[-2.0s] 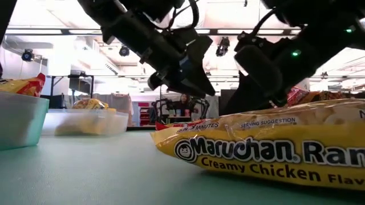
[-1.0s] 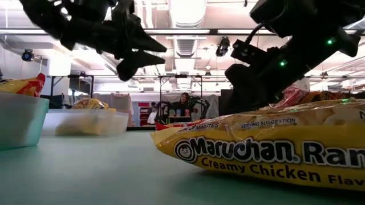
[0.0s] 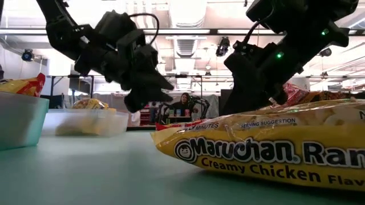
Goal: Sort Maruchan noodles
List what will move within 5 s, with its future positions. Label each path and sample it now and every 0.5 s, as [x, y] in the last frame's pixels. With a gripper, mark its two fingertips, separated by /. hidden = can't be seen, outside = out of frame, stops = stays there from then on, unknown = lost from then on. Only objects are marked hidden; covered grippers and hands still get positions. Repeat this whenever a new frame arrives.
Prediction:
red and yellow ramen packet: [200, 126] [200, 125] [203, 121] [205, 119] [206, 118] [205, 118] [208, 116] [209, 115] [211, 113] [210, 116] [198, 82]
robot's left gripper: [175, 91]/[175, 81] [174, 107]/[175, 99] [179, 102]/[181, 93] [190, 111]/[194, 103] [192, 108]/[196, 98] [190, 114]/[194, 103] [198, 108]/[202, 95] [203, 117]/[209, 104] [206, 115]/[212, 103] [207, 111]/[211, 102] [202, 91]/[204, 82]
robot's right gripper: [225, 110]/[232, 112] [228, 123]/[235, 125] [239, 133]/[245, 134] [240, 134]/[246, 135] [240, 134]/[245, 134] [240, 134]/[244, 133] [239, 134]/[244, 133] [239, 134]/[243, 132] [239, 133]/[243, 131] [242, 121]/[245, 119] [257, 117]/[260, 115]

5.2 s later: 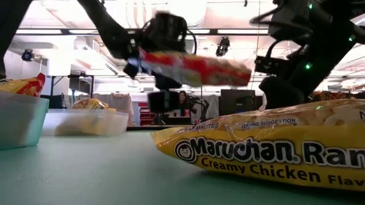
red and yellow ramen packet: [193, 69] [57, 46] [3, 43] hidden hidden hidden [2, 76] [5, 86] [7, 87] stops
teal plastic bin: [16, 121] [16, 121] [9, 121] [9, 121] [9, 121] [13, 121] [21, 121] stops
robot's left gripper: [197, 69]/[198, 59] [94, 39]/[92, 25] outside outside outside outside outside outside outside outside outside
robot's right gripper: [259, 123]/[263, 121] [262, 130]/[265, 129] [247, 121]/[250, 122] [250, 120]/[252, 121] [262, 104]/[260, 112] [305, 22]/[291, 50] outside/[248, 1] outside [230, 55]/[228, 64] [265, 110]/[263, 114] [254, 97]/[253, 103]

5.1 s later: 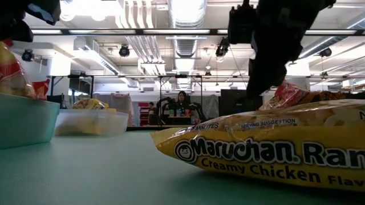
yellow creamy chicken ramen packet: [288, 143] [288, 143] [288, 143] [288, 143] [288, 143] [288, 143] [288, 143] [263, 141] [228, 140] [204, 129] [207, 128]
robot's left gripper: outside [35, 43]/[24, 27] [123, 36]/[128, 27] [155, 82]/[164, 78] [188, 99]/[199, 99] [211, 100]/[232, 92] [219, 97]/[242, 82] [225, 93]/[251, 72] [221, 98]/[245, 80] [215, 114]/[232, 114] [216, 115]/[229, 121]
robot's right gripper: [250, 92]/[249, 98] [222, 48]/[223, 59] outside outside/[207, 1] [271, 30]/[272, 51] outside/[306, 8] outside outside [335, 130]/[321, 138] [277, 125]/[272, 130] [297, 137]/[292, 135]

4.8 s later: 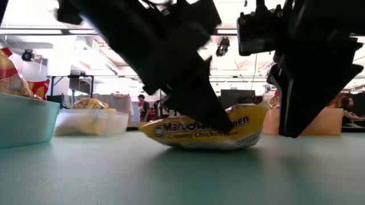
robot's left gripper: [215, 115]/[229, 121] [211, 118]/[222, 123] [217, 112]/[229, 113] [191, 92]/[198, 89] [170, 93]/[162, 71] [174, 111]/[172, 86] [177, 106]/[183, 89] [184, 106]/[193, 89] [177, 114]/[188, 99] [175, 117]/[186, 102] [180, 111]/[191, 95]
robot's right gripper: [288, 134]/[283, 134] [297, 125]/[292, 122] [294, 113]/[294, 114] [264, 85]/[266, 94] [251, 64]/[252, 74] [245, 62]/[246, 72] [239, 69]/[242, 75] [236, 84]/[241, 88] [225, 104]/[231, 109] [227, 125]/[233, 128] [229, 131]/[235, 134]

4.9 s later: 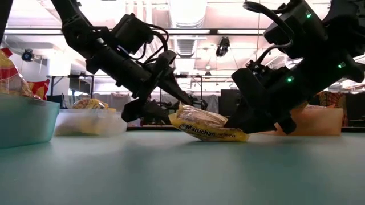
yellow creamy chicken ramen packet: [208, 124] [208, 124] [209, 123] [207, 119] [183, 99] [124, 73] [89, 76] [83, 85] [83, 93] [83, 102] [83, 104]
robot's left gripper: [179, 113]/[190, 96] [199, 121]/[211, 104] [208, 124]/[218, 109] [209, 115]/[214, 106] [192, 97]/[197, 89] [133, 63]/[138, 60] [89, 73]/[94, 72] [96, 86]/[100, 86] [94, 83]/[100, 85] [84, 79]/[93, 84] [85, 83]/[95, 86]
robot's right gripper: [228, 131]/[235, 134] [228, 131]/[235, 133] [228, 129]/[234, 131] [238, 116]/[242, 117] [248, 116]/[252, 117] [249, 118]/[253, 118] [249, 118]/[253, 118] [250, 118]/[254, 118] [250, 118]/[254, 118] [250, 118]/[254, 118] [245, 110]/[249, 108]

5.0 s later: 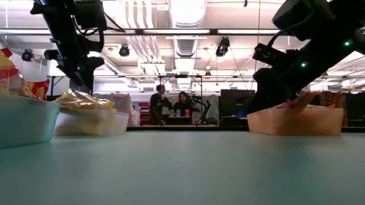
robot's left gripper: [85, 83]/[95, 86] [101, 68]/[110, 66] [105, 67]/[112, 61] [108, 84]/[114, 76] [109, 84]/[115, 77] [109, 84]/[114, 77] [113, 78]/[117, 70] [113, 80]/[114, 72] [113, 82]/[115, 74] [114, 84]/[117, 76] [112, 72]/[113, 61]
robot's right gripper: [245, 110]/[249, 108] [251, 114]/[254, 113] [243, 69]/[242, 74] [255, 66]/[255, 71] [263, 61]/[262, 65] [268, 66]/[268, 70] [272, 67]/[271, 72] [272, 70]/[272, 75] [275, 81]/[275, 86] [275, 81]/[275, 85] [276, 75]/[275, 79]

